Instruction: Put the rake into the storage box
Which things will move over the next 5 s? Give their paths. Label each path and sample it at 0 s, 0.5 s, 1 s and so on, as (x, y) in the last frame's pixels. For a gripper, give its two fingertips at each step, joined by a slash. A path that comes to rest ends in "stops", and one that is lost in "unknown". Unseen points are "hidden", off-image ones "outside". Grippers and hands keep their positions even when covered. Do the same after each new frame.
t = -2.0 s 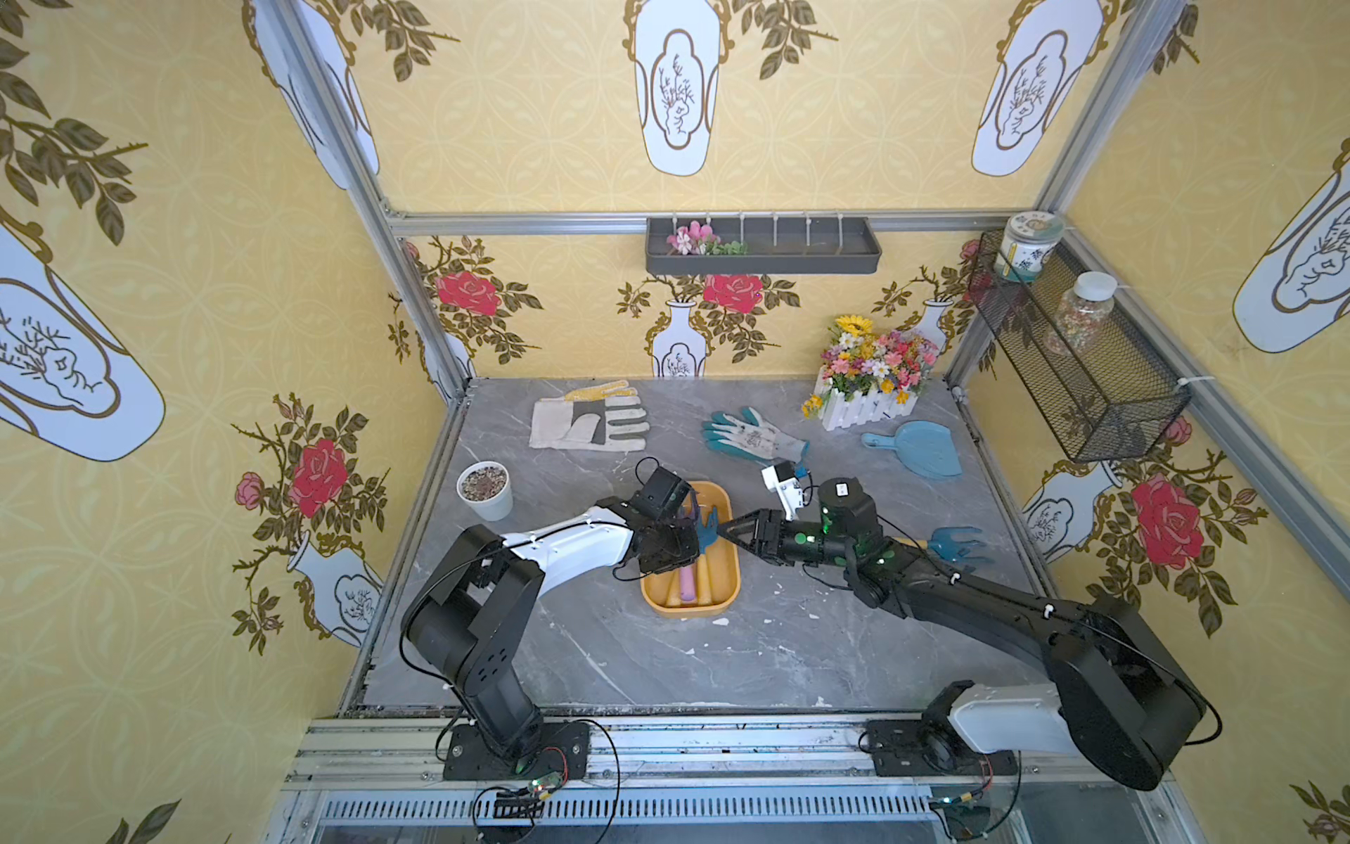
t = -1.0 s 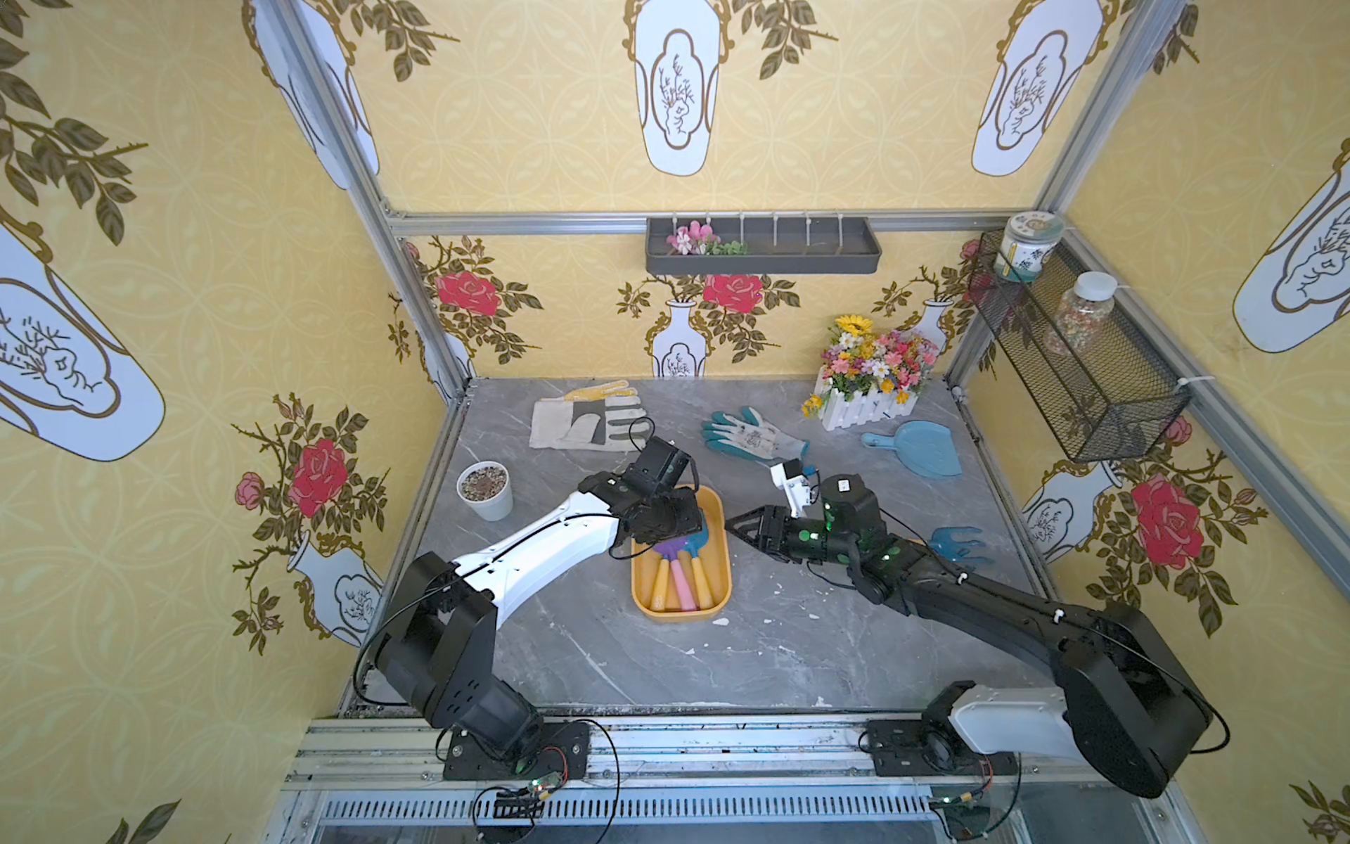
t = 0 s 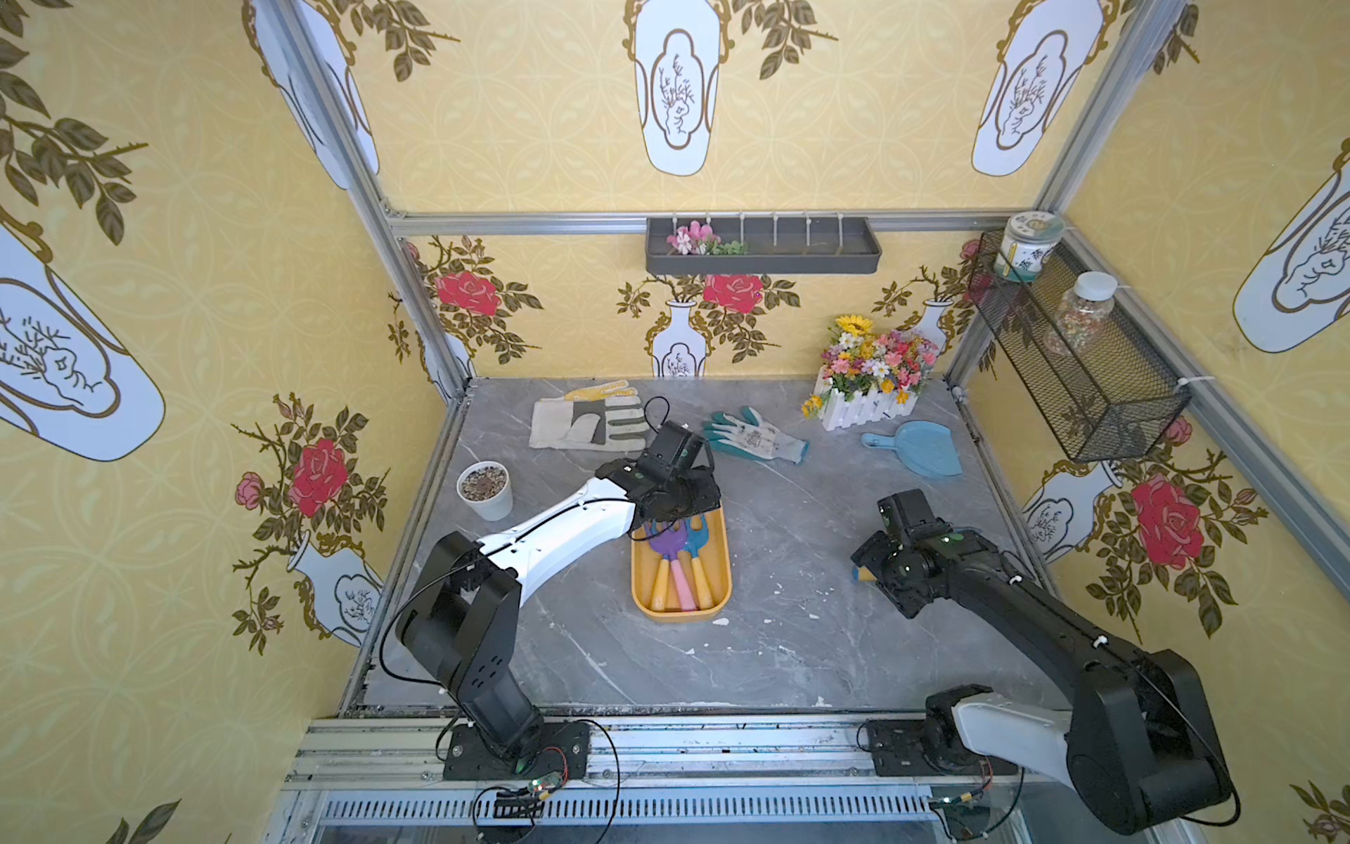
blue rake with yellow handle: (922, 557) (922, 557) (907, 546) (897, 536) (788, 445) (730, 437) (718, 444) (690, 508) (689, 542) (687, 558) (692, 561)
robot's left gripper: (693, 501)/(719, 493) (693, 500)/(719, 493) (691, 500)/(717, 492) (697, 501)/(723, 493) (731, 486)/(752, 479) (731, 481)/(745, 475) (740, 480)/(744, 477) (705, 520)/(713, 516) (690, 555)/(702, 552) (680, 579)/(692, 577) (681, 590)/(695, 588)
robot's right gripper: (862, 560)/(893, 597) (859, 563)/(880, 588) (867, 574)/(876, 585) (854, 565)/(865, 576) (769, 492)/(774, 499) (729, 491)/(729, 497) (722, 505)/(721, 510) (718, 495)/(721, 506) (723, 514)/(730, 525) (730, 534)/(738, 546) (738, 542)/(746, 554)

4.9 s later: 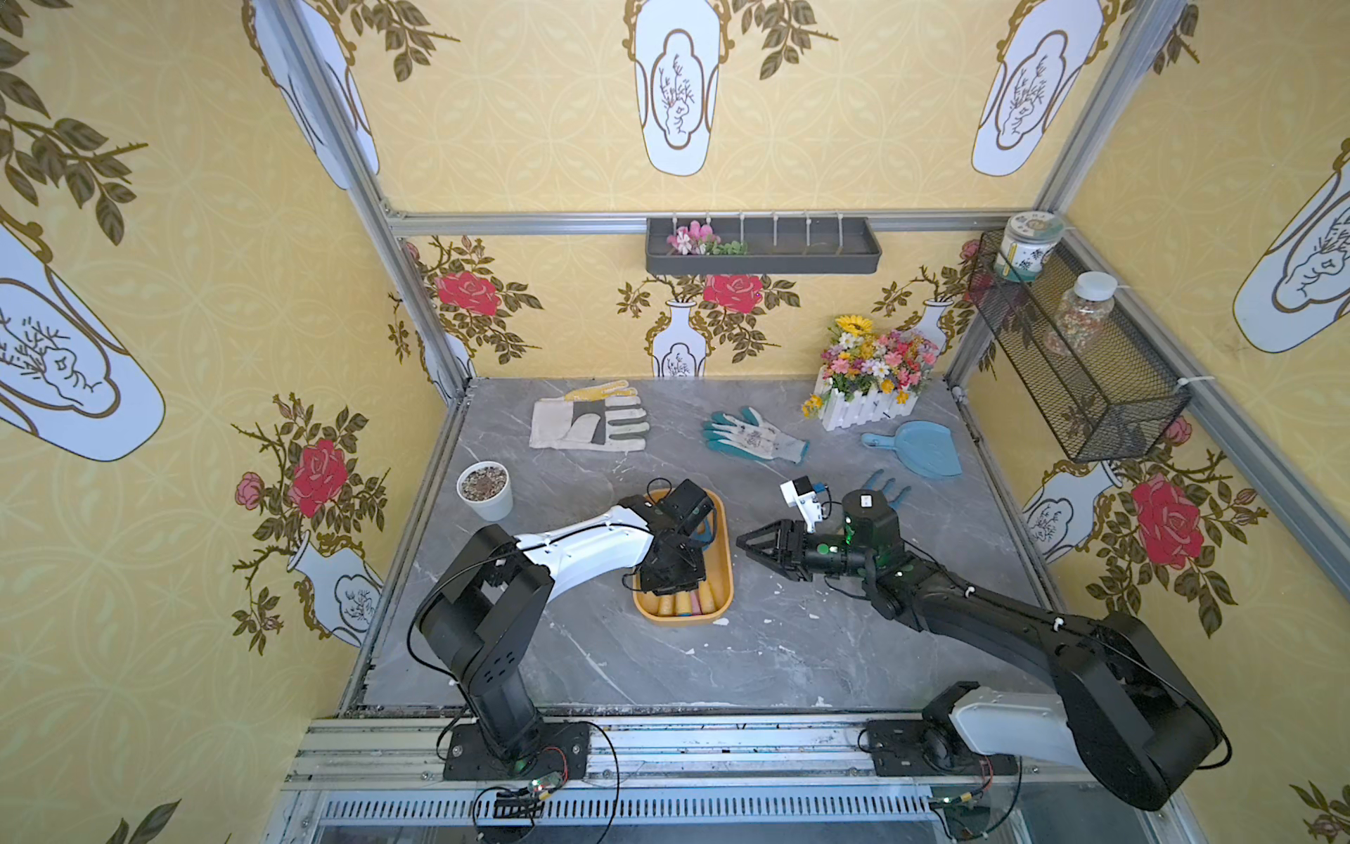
blue rake with yellow handle: (869, 513) (869, 513) (869, 513) (869, 513) (867, 511) hidden (780, 466) (728, 463) (708, 464) (703, 466) (687, 523)
robot's left gripper: (681, 591)/(693, 589) (684, 563)/(718, 557) (678, 521)/(714, 512) (666, 506)/(700, 493) (661, 503)/(695, 489) (661, 504)/(694, 490) (684, 498)/(719, 481) (699, 494)/(733, 479) (712, 498)/(727, 490) (722, 497)/(727, 494) (681, 548)/(691, 545)
robot's right gripper: (737, 541)/(746, 553) (736, 537)/(745, 548) (770, 508)/(794, 523) (815, 522)/(843, 540) (827, 533)/(855, 551) (838, 544)/(847, 550) (787, 520)/(797, 526) (722, 512)/(732, 514) (718, 517)/(728, 519) (716, 522)/(727, 524) (711, 527)/(734, 532)

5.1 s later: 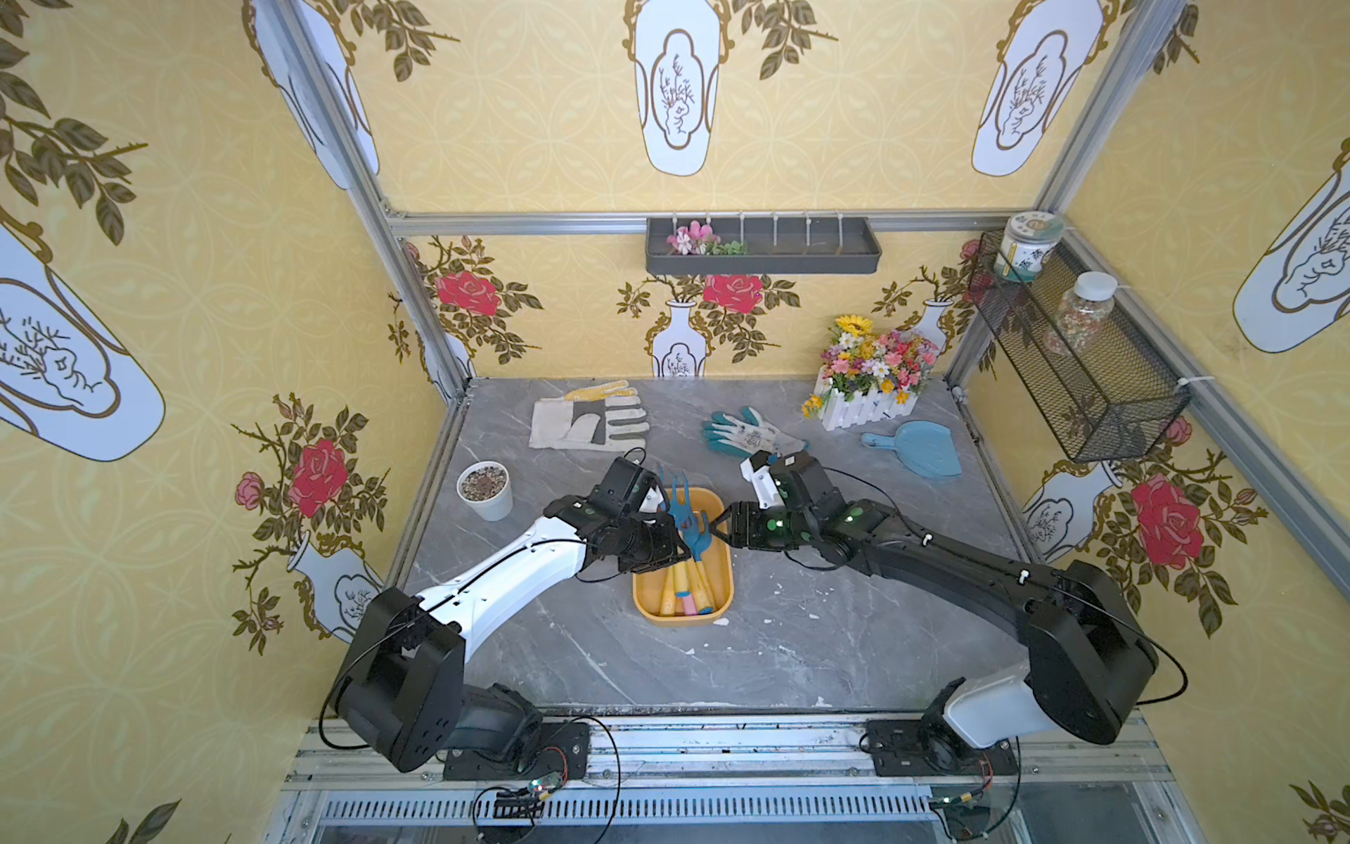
robot's left gripper: (678, 558)/(688, 555) (679, 584)/(689, 580) (678, 580)/(692, 576) (656, 561)/(682, 554) (626, 513)/(667, 500) (503, 507)/(553, 478) (462, 535)/(511, 503) (459, 529)/(507, 496) (479, 520)/(529, 496) stops
robot's right gripper: (710, 527)/(733, 532) (708, 528)/(730, 534) (711, 530)/(733, 535) (711, 530)/(734, 535) (742, 510)/(766, 518) (853, 479)/(897, 504) (842, 520)/(891, 526) (864, 493)/(917, 496) (874, 498)/(926, 505) (861, 523)/(909, 527) (858, 513)/(905, 515)

